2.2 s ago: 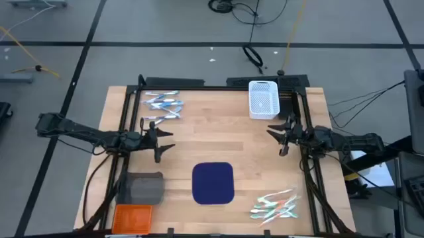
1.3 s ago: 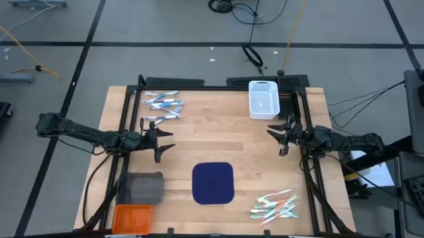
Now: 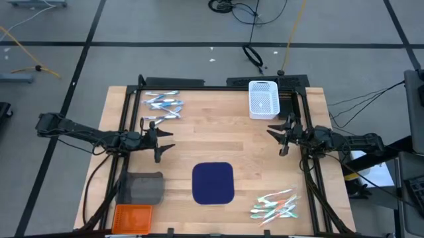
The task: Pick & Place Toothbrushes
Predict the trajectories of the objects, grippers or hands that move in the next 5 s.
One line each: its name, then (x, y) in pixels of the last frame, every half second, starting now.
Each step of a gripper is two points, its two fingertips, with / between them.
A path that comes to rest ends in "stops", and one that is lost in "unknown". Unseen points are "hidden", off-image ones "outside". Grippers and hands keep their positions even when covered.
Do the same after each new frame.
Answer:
orange and white toothbrush: (276, 194) (276, 194) (276, 194) (276, 194) (276, 194) (276, 194) (276, 194) (276, 194) (275, 193) (272, 184) (254, 165)
robot's right gripper: (265, 133)/(266, 129) (265, 133)/(266, 129) (266, 144)/(265, 140) (264, 169)/(263, 166) (269, 191)/(268, 187) (275, 196)/(275, 193) (277, 196)/(277, 193) (279, 194)/(278, 191) (280, 194)/(279, 192) (278, 186)/(278, 186) (254, 165)/(254, 165)

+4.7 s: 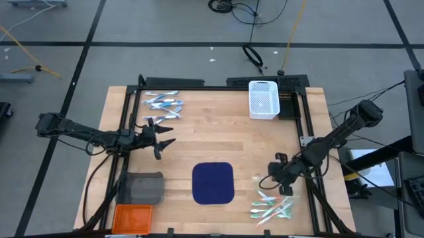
orange and white toothbrush: (270, 178) (244, 155) (228, 136) (227, 132) (225, 129) (225, 127) (225, 127) (225, 127) (225, 127) (221, 128) (215, 131)
robot's left gripper: (174, 129)/(176, 139) (173, 126)/(175, 136) (178, 123)/(180, 133) (203, 121)/(207, 132) (222, 122)/(226, 133) (227, 129)/(229, 140) (230, 129)/(232, 140) (230, 128)/(232, 139) (231, 132)/(231, 134) (231, 133)/(231, 134) (225, 137)/(225, 137)
robot's right gripper: (273, 179)/(273, 179) (244, 155)/(244, 155) (229, 136)/(229, 135) (225, 128)/(226, 127) (225, 128)/(225, 128) (226, 128)/(226, 127) (226, 127)/(226, 127) (226, 128)/(226, 127) (225, 128)/(226, 127) (225, 129)/(226, 126) (229, 131)/(230, 126)

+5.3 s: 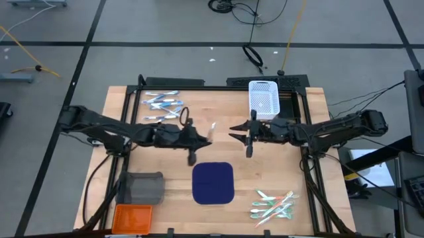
orange and white toothbrush: (211, 134) (187, 149) (168, 164) (156, 177) (150, 191) (148, 204) (146, 209) (144, 210) (144, 215) (144, 221) (144, 221)
robot's left gripper: (211, 143)/(211, 143) (182, 161)/(182, 162) (162, 180)/(162, 181) (145, 194)/(145, 194) (132, 208)/(132, 208) (133, 221)/(134, 221) (129, 224)/(129, 224) (125, 219)/(127, 222) (125, 219)/(126, 222) (137, 217)/(138, 220) (152, 200)/(153, 203)
robot's right gripper: (229, 134)/(230, 130) (230, 148)/(230, 143) (234, 163)/(233, 158) (238, 170)/(237, 165) stops

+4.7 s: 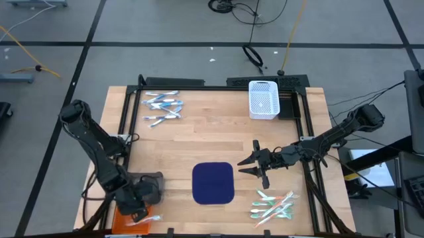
robot's left gripper: (142, 210)/(143, 212) (159, 191)/(160, 194) (171, 156)/(172, 159) (172, 133)/(174, 135) (166, 121)/(168, 123) (165, 120)/(166, 122) (165, 118)/(166, 120) (165, 118)/(167, 120) (164, 117)/(165, 118) stops

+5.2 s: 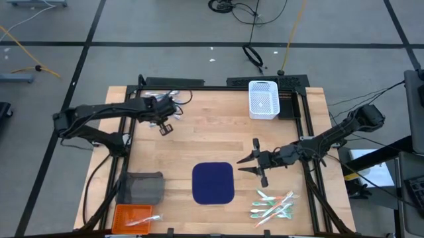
purple and white toothbrush: (158, 115) (164, 117) (179, 126) (199, 137) (218, 147) (225, 149) (230, 148) (231, 148) (233, 146) (236, 141) (250, 122)
robot's left gripper: (164, 117)/(164, 117) (169, 116)/(169, 116) (188, 125)/(188, 125) (205, 137)/(205, 137) (218, 147)/(218, 147) (224, 148)/(224, 148) (228, 147)/(228, 147) (228, 147)/(228, 147) (228, 146)/(228, 147) (228, 143)/(229, 151) (227, 144)/(228, 152)
robot's right gripper: (238, 168)/(237, 163) (235, 160)/(235, 155) (233, 153)/(233, 148) (232, 151)/(232, 146) (232, 149)/(232, 144) (232, 149)/(232, 144) (232, 148)/(232, 143) (232, 148)/(232, 144) (232, 146)/(232, 146) (235, 142)/(235, 141) (252, 119)/(253, 118)

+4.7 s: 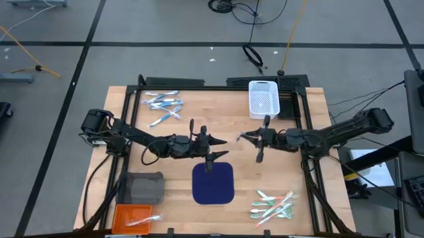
purple and white toothbrush: (240, 137) (260, 110) (276, 97) (282, 95) (289, 93) (294, 91) hidden hidden (282, 92) stops
robot's right gripper: (242, 133)/(242, 133) (263, 106)/(263, 106) (278, 93)/(278, 93) (293, 87)/(294, 87) (295, 89)/(296, 89) (295, 90)/(295, 90) stops

